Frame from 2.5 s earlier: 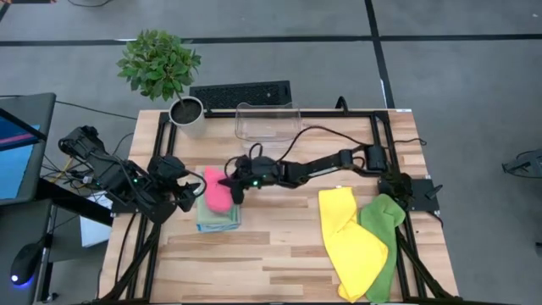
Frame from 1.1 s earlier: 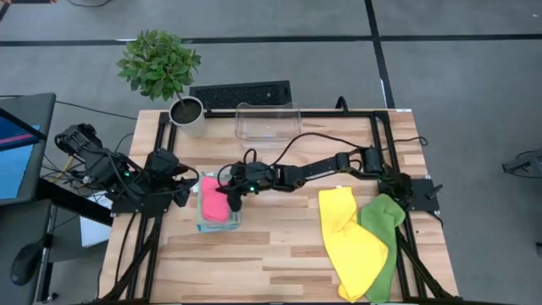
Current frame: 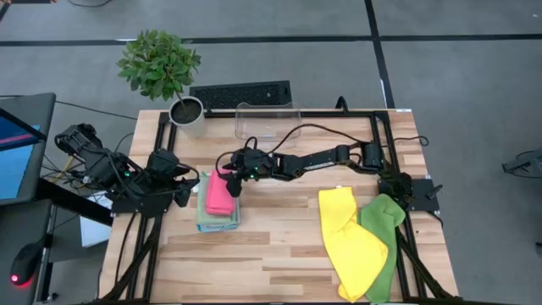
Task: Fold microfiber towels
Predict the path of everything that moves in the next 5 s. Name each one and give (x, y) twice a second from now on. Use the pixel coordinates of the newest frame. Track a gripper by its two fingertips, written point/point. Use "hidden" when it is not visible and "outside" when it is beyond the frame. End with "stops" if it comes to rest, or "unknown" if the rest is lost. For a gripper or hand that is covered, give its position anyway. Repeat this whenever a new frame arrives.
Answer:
pink towel: (220, 192) (219, 193) (214, 197) (215, 196) (215, 196) (215, 196) (215, 196) (217, 177) (219, 168) stops
pale green folded towel: (218, 200) (217, 201) (214, 203) (214, 203) (214, 203) (214, 203) (214, 203) (214, 184) (213, 175) stops
light blue folded towel: (218, 205) (218, 206) (215, 208) (216, 208) (216, 208) (216, 208) (216, 208) (215, 189) (215, 181) stops
robot's left gripper: (190, 169)/(200, 179) (191, 168)/(201, 178) (192, 165)/(201, 176) (193, 166)/(202, 176) (218, 195)/(225, 207) (230, 233)/(234, 241) (218, 244)/(218, 244) (208, 205)/(208, 205) (202, 190)/(202, 190) (234, 201)/(237, 209) (254, 188)/(258, 198)
robot's right gripper: (218, 177)/(222, 169) (209, 189)/(212, 180) (205, 207)/(207, 202) (210, 195)/(211, 189) (291, 203)/(293, 196) (308, 227)/(311, 221) (309, 226)/(312, 220) (321, 221)/(325, 217) (336, 216)/(344, 209) (349, 202)/(360, 193) (347, 201)/(355, 195)

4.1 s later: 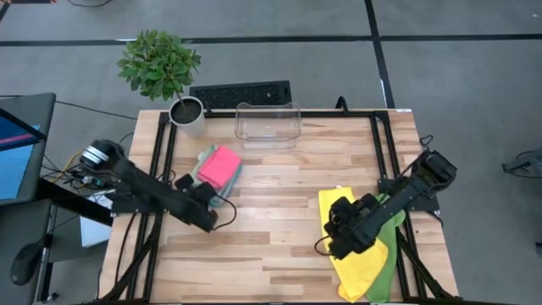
yellow towel: (351, 244) (351, 244) (351, 244) (347, 248) (337, 260) (337, 266) (338, 267) (332, 261) (314, 245) (298, 219) (289, 159)
robot's left gripper: (204, 193)/(204, 193) (241, 198)/(244, 208) (255, 186)/(259, 195) (274, 188)/(276, 199) (279, 193)/(279, 205) (305, 219)/(301, 230) (307, 238)/(298, 243) (309, 231)/(304, 234) (305, 225)/(305, 225) (259, 184)/(259, 184) (241, 132)/(241, 132)
robot's right gripper: (340, 212)/(350, 205) (351, 201)/(362, 193) (347, 200)/(352, 197) (324, 207)/(324, 207) (306, 267)/(306, 267) (319, 301)/(319, 300) (325, 303)/(325, 303) (325, 303)/(326, 303) (316, 291)/(316, 290) (315, 220)/(316, 220) (328, 147)/(328, 146)

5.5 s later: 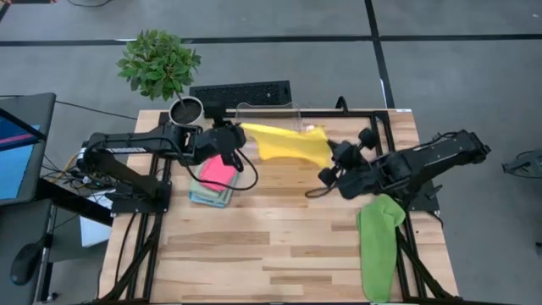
yellow towel: (289, 144) (287, 188) (287, 215) (290, 205) (290, 202) (289, 201) (288, 199) (284, 194) stops
robot's left gripper: (240, 123)/(240, 123) (238, 202)/(238, 202) (250, 232)/(250, 232) (255, 190)/(255, 190) (256, 176)/(256, 176) (258, 174)/(258, 174) (255, 171)/(255, 171) (248, 168)/(248, 168) (257, 168)/(258, 173) (252, 164)/(253, 180) (255, 176)/(256, 193)
robot's right gripper: (328, 139)/(328, 139) (320, 215)/(320, 214) (310, 253)/(310, 253) (329, 223)/(329, 223) (326, 208)/(326, 208) (328, 205)/(328, 205) (325, 200)/(326, 199) (325, 195)/(329, 192) (319, 192)/(325, 188) (315, 176)/(323, 168) (302, 180)/(304, 169)

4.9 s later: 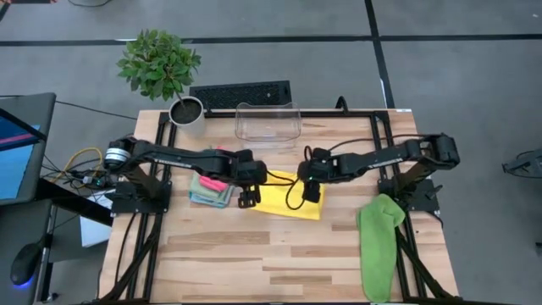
yellow towel: (285, 194) (285, 193) (290, 192) (294, 191) (295, 193) (296, 193) (296, 193) (297, 193) (299, 194) (301, 196) (295, 210)
robot's left gripper: (255, 175)/(256, 191) (256, 181)/(257, 198) (256, 182)/(258, 199) (255, 185)/(257, 202) (258, 183)/(260, 199) (263, 182)/(265, 199) (250, 184)/(251, 200) (255, 185)/(255, 201) (262, 190)/(259, 203) (260, 193)/(259, 199) (261, 195)/(261, 195)
robot's right gripper: (303, 179)/(306, 168) (304, 178)/(306, 170) (313, 173)/(314, 172) (323, 186)/(323, 183) (329, 195)/(330, 193) (325, 190)/(330, 180) (322, 209)/(326, 196) (314, 231)/(317, 218) (317, 231)/(319, 227) (320, 230)/(320, 229) (325, 221)/(326, 221)

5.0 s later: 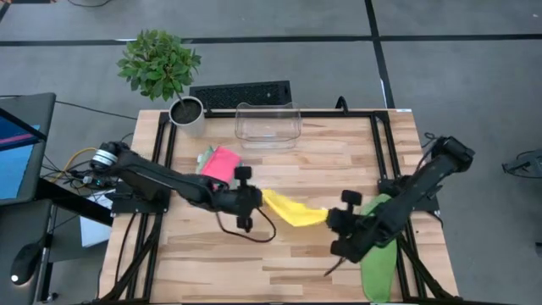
pink towel: (220, 168) (220, 168) (220, 168) (220, 169) (220, 169) (220, 169) (220, 169) (221, 169) (226, 175) (235, 191) (245, 209)
yellow towel: (295, 210) (294, 192) (287, 237) (282, 249) (279, 219) (277, 195) (276, 186) (279, 183) (285, 187) (289, 201) (293, 213)
pale green folded towel: (214, 175) (214, 175) (214, 175) (214, 175) (214, 175) (214, 175) (214, 175) (214, 175) (215, 177) (215, 182) (216, 187)
light blue folded towel: (215, 180) (215, 180) (215, 180) (215, 180) (215, 180) (215, 180) (215, 180) (215, 180) (216, 182) (217, 187) (218, 192)
robot's left gripper: (261, 195)/(261, 195) (257, 178)/(257, 178) (252, 205)/(252, 205) (250, 231)/(250, 231) (245, 189)/(245, 189) (248, 166)/(248, 166) (249, 157)/(251, 161) (258, 173)/(262, 183) (247, 186)/(249, 192) (246, 204)/(248, 209) (266, 224)/(266, 231)
robot's right gripper: (325, 221)/(326, 221) (330, 187)/(330, 187) (323, 217)/(323, 216) (319, 258)/(319, 258) (316, 213)/(316, 212) (316, 190)/(317, 188) (317, 180)/(320, 175) (304, 195)/(309, 185) (297, 216)/(300, 210) (305, 243)/(307, 239) (306, 260)/(307, 254)

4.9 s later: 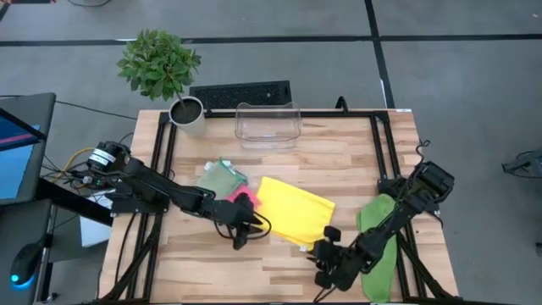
pink towel: (242, 204) (255, 226) (254, 226) (253, 225) (255, 223) (254, 221) (241, 190) (230, 166) (225, 164) (223, 166) (226, 156)
robot's left gripper: (262, 224)/(262, 231) (262, 214)/(263, 220) (245, 236)/(246, 243) (233, 249)/(234, 255) (229, 255)/(230, 261) (224, 264)/(225, 271) (221, 277)/(220, 286) (214, 270)/(214, 279) stops
robot's right gripper: (307, 258)/(308, 253) (317, 249)/(319, 242) (281, 253)/(281, 237) (255, 259)/(252, 245) (254, 244)/(254, 234) (254, 236)/(254, 235) (242, 197)/(242, 196) (222, 170)/(222, 170) (209, 181)/(210, 180) (218, 158)/(218, 158) (224, 150)/(224, 149)

